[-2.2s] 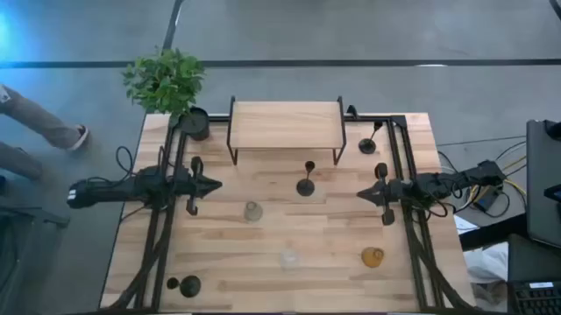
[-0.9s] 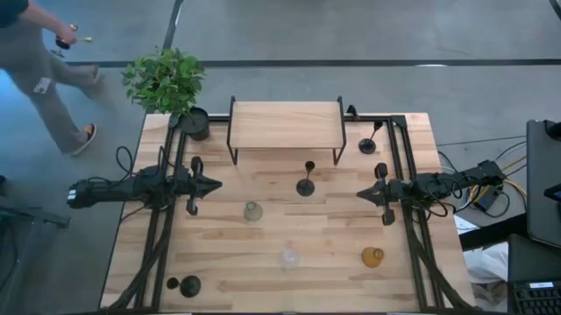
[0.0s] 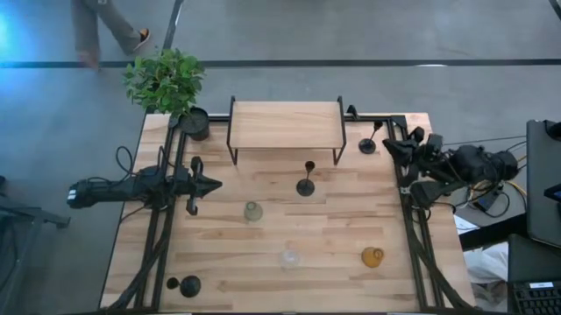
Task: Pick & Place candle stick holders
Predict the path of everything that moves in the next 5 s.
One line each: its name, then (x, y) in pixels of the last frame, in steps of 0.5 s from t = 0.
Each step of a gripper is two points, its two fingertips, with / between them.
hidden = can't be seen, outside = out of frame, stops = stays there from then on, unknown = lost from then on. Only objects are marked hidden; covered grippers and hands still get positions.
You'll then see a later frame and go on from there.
robot's right gripper: (379, 142)/(379, 142) (348, 149)/(348, 149) (332, 179)/(332, 178) (323, 191)/(323, 191) (319, 192)/(321, 191) (323, 205)/(330, 199) (334, 219)/(339, 211) (352, 240)/(357, 229) (371, 253)/(378, 242) (378, 263)/(385, 253) (374, 265)/(382, 255)

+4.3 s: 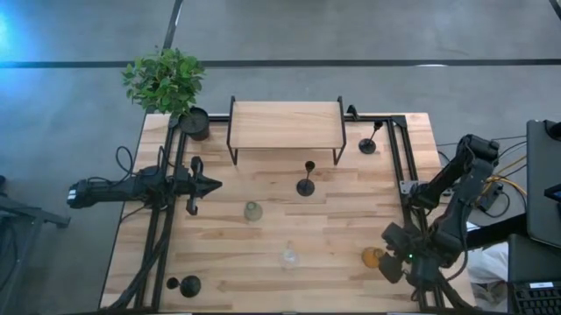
amber glass candle holder: (373, 257) (369, 257) (366, 257) (362, 255) (356, 251) (352, 247) (349, 242) (347, 231) (347, 210) (345, 191) (339, 173)
robot's right gripper: (379, 260)/(386, 250) (375, 265)/(383, 254) (368, 261)/(375, 252) (355, 255)/(363, 246) (353, 249)/(357, 244) (351, 247)/(355, 242) (346, 241)/(350, 236) (345, 230)/(350, 226) (346, 205)/(350, 200) (341, 192)/(345, 187) (338, 174)/(342, 169)

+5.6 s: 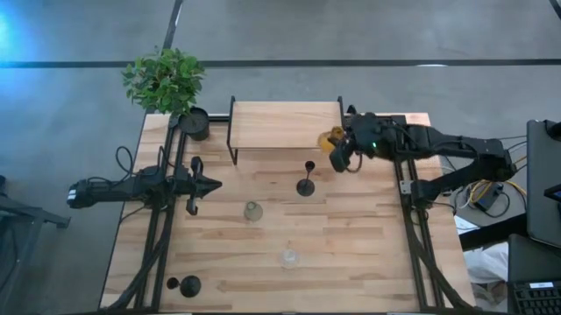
amber glass candle holder: (330, 139) (322, 123) (315, 109) stops
robot's right gripper: (329, 138)/(334, 133) (317, 120)/(321, 114) (313, 108)/(317, 103) (313, 101)/(316, 97) (311, 103)/(314, 100) (311, 104)/(314, 100) (309, 107)/(316, 99) (308, 108)/(319, 96) (316, 106)/(327, 95) (339, 118)/(349, 105) (352, 149)/(358, 133)

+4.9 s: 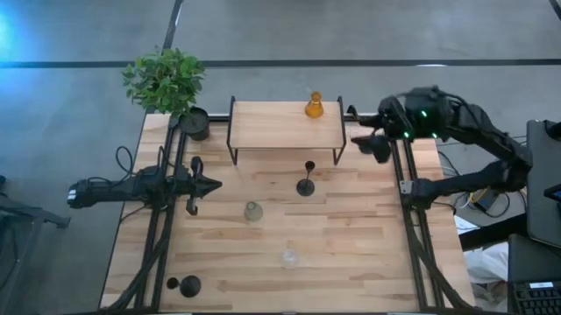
clear glass candle holder: (289, 259) (289, 259) (289, 259) (289, 259) (289, 259) (289, 259) (289, 259) (289, 259) (289, 259) (295, 248) (293, 201)
robot's right gripper: (352, 141)/(358, 126) (343, 190)/(348, 170) (330, 245)/(337, 225) (318, 261)/(325, 242) (302, 269)/(310, 250) (290, 272)/(295, 252) (285, 268)/(289, 250) (283, 262)/(284, 254) (282, 261)/(284, 254) (288, 248)/(290, 241) (288, 202)/(290, 195)

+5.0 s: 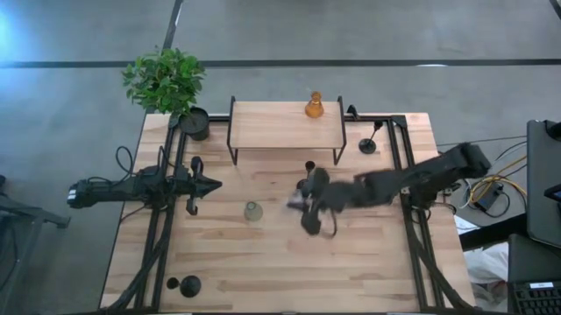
clear glass candle holder: (293, 201) (294, 144) (283, 120) (283, 111) hidden hidden hidden hidden hidden hidden hidden
robot's right gripper: (288, 202)/(290, 195) (293, 141)/(295, 135) (277, 119)/(280, 114) (277, 110)/(280, 105) (279, 114)/(283, 110) (280, 112)/(284, 109) (279, 114)/(283, 110) (280, 109)/(285, 106) (286, 107)/(292, 106) (285, 111)/(291, 109) (284, 114)/(290, 111)

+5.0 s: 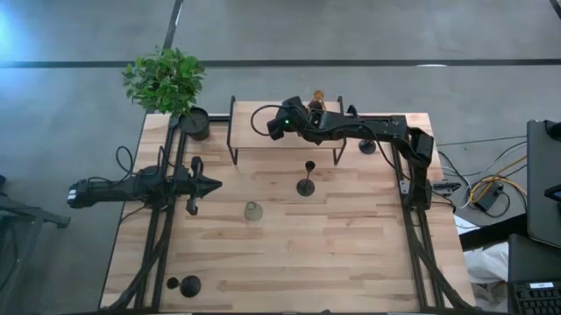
robot's right gripper: (284, 114)/(290, 111) (283, 112)/(289, 110) (283, 113)/(288, 110) (283, 112)/(289, 109) (281, 113)/(291, 108) (278, 114)/(290, 106) (281, 118)/(296, 109) (303, 135)/(315, 124) (333, 161)/(339, 153) (341, 190)/(341, 189) (331, 201)/(331, 201)

